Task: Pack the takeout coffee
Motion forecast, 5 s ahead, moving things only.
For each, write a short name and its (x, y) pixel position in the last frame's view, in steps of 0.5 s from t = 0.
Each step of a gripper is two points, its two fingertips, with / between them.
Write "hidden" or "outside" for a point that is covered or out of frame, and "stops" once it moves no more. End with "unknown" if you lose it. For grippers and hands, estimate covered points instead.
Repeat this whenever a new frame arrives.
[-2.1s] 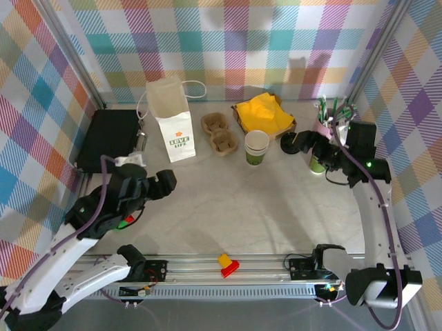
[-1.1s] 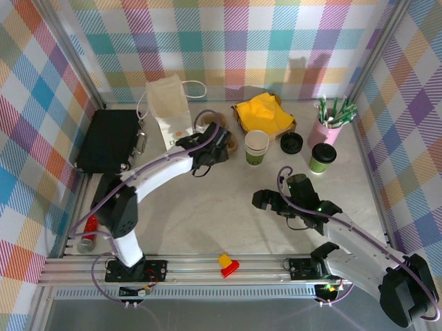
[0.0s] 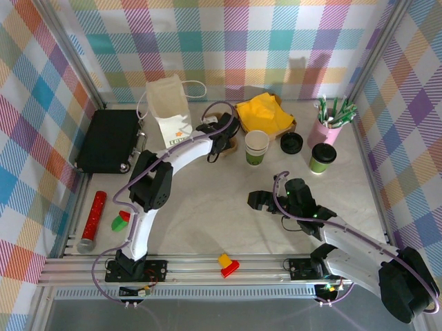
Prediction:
brown pulp cup carrier: (220, 133) (220, 133) (220, 133) (221, 134) (222, 134) (222, 134) (220, 134) (217, 139) (215, 162) (214, 176) (215, 179)
robot's left gripper: (209, 145)/(218, 143) (211, 146)/(217, 145) (212, 146)/(216, 146) (214, 145)/(215, 145) (215, 146)/(215, 146) (215, 140)/(215, 140) (210, 136)/(210, 136) (200, 142)/(200, 142) (196, 166)/(196, 166) (193, 178)/(194, 178) (194, 180)/(194, 180)
robot's right gripper: (248, 197)/(264, 200) (248, 198)/(265, 200) (248, 198)/(265, 201) (248, 198)/(265, 201) (248, 198)/(265, 201) (248, 198)/(265, 201) (248, 198)/(265, 200) (251, 187)/(269, 184) (232, 165)/(249, 157) (210, 179)/(225, 167) (210, 183)/(224, 169)

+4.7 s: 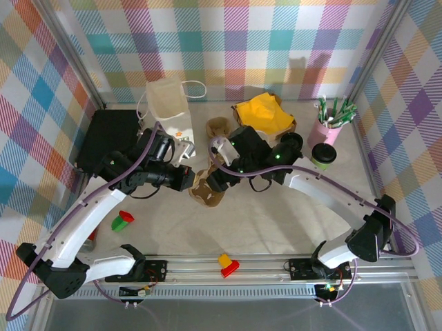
white paper bag: (171, 119) (171, 119) (171, 119) (171, 119) (171, 119) (171, 119) (171, 119) (171, 119) (173, 121) (171, 141) (183, 164)
brown pulp cup carrier: (214, 179) (215, 179) (215, 179) (215, 179) (221, 184) (228, 188) (236, 193) (239, 195) (241, 197) (244, 193) (251, 187)
robot's left gripper: (193, 179)/(193, 179) (195, 180)/(195, 180) (195, 180)/(195, 180) (195, 180)/(195, 180) (189, 175)/(198, 178) (155, 132)/(169, 129) (142, 120)/(155, 114) (147, 114)/(156, 111) (153, 118)/(154, 118) (150, 142)/(150, 142) (157, 165)/(157, 165)
robot's right gripper: (210, 182)/(224, 169) (210, 183)/(223, 170) (211, 183)/(222, 171) (212, 184)/(222, 174) (214, 183)/(222, 175) (224, 189)/(232, 183) (233, 195)/(241, 188) (235, 196)/(243, 190) (238, 198)/(246, 192) (241, 194)/(249, 188) (249, 188)/(257, 181)

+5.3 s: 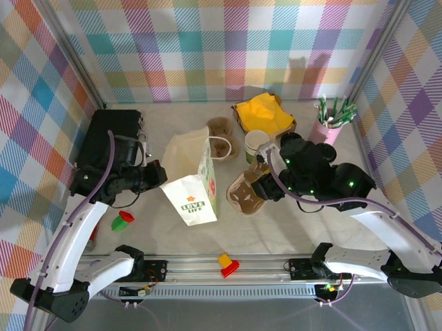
white paper bag: (191, 177) (217, 191) (224, 192) (225, 192) stops
brown pulp cup carrier: (256, 183) (258, 172) (243, 173) (235, 172) (232, 176) (232, 177) (232, 177) (233, 179) (233, 179) (231, 177) (232, 182)
robot's left gripper: (165, 177)/(165, 177) (192, 186)/(192, 186) (199, 180)/(206, 182) (193, 176)/(203, 179) (196, 171)/(205, 173) (198, 173)/(207, 176) (202, 175)/(207, 177) (204, 177)/(206, 177) stops
robot's right gripper: (253, 184)/(261, 176) (255, 175)/(264, 167) (240, 172)/(248, 164) (230, 172)/(236, 165) (226, 177)/(232, 171) (228, 178)/(234, 173) (229, 179)/(236, 174) (232, 182)/(239, 177) (233, 182)/(241, 177) (231, 181)/(238, 177) (235, 185)/(242, 180)

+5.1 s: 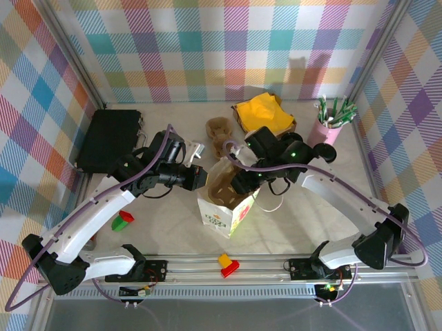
brown pulp cup carrier: (232, 183) (230, 187) (229, 190) (229, 192) (229, 193) (229, 195) (229, 199) (228, 201) stops
robot's right gripper: (234, 187)/(241, 181) (233, 192)/(240, 185) (231, 195)/(238, 188) (231, 196)/(238, 189) (231, 198)/(237, 191) (232, 202)/(239, 194) (231, 205)/(238, 197) (232, 208)/(238, 200) (231, 210)/(237, 203) (231, 213)/(239, 204) (223, 204)/(238, 189)

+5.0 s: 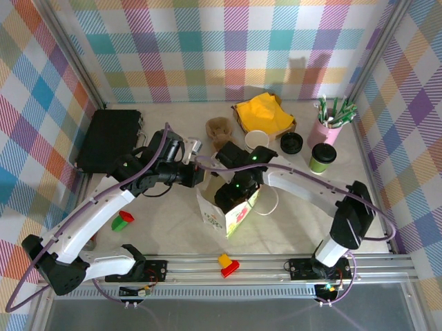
white paper bag: (226, 193) (223, 192) (221, 190) (219, 185) (217, 181) (217, 181) (218, 181) (218, 183) stops
brown pulp cup carrier: (227, 202) (226, 200) (224, 198) (222, 193) (221, 189) (221, 189) (221, 189) (219, 191) (218, 193) (218, 195) (218, 197)
robot's left gripper: (204, 174)/(204, 174) (203, 175)/(203, 175) (196, 171)/(196, 171) (193, 174)/(194, 174) (186, 163)/(196, 160) (213, 164)/(222, 164) (221, 170)/(228, 170) (223, 176)/(227, 176) (218, 191)/(219, 191) (220, 193)/(220, 193) (218, 199)/(219, 199)
robot's right gripper: (223, 204)/(238, 190) (219, 196)/(238, 183) (217, 168)/(241, 163) (229, 159)/(252, 163) (231, 163)/(247, 165) (237, 167)/(245, 168) (237, 167)/(241, 169) (240, 169)/(242, 169) (241, 169)/(242, 169) stops

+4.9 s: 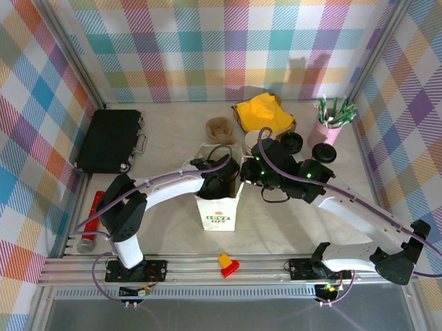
white paper bag: (218, 186) (219, 188) (219, 188) (218, 188) (216, 188) (215, 188) (215, 188) (215, 188) (210, 184) (215, 186) (224, 190)
brown pulp cup carrier: (218, 197) (219, 198) (219, 198) (219, 197) (218, 196) (218, 196) (218, 196) (218, 196) (204, 186) (211, 184) (228, 188)
robot's left gripper: (218, 199)/(218, 199) (219, 203)/(219, 203) (220, 203)/(220, 203) (226, 193)/(226, 193) (229, 184)/(229, 184) (223, 168)/(227, 168) (199, 145)/(214, 144) (187, 160)/(200, 160) (197, 157)/(197, 157) (201, 163)/(201, 164) (220, 165)/(221, 165)
robot's right gripper: (243, 170)/(244, 170) (244, 171)/(245, 171) (244, 171)/(245, 172) (245, 171)/(247, 171) (248, 170)/(252, 171) (249, 166)/(260, 169) (265, 160)/(280, 164) (266, 159)/(283, 162) (265, 158)/(283, 161) (272, 155)/(290, 157) (282, 155)/(302, 157)

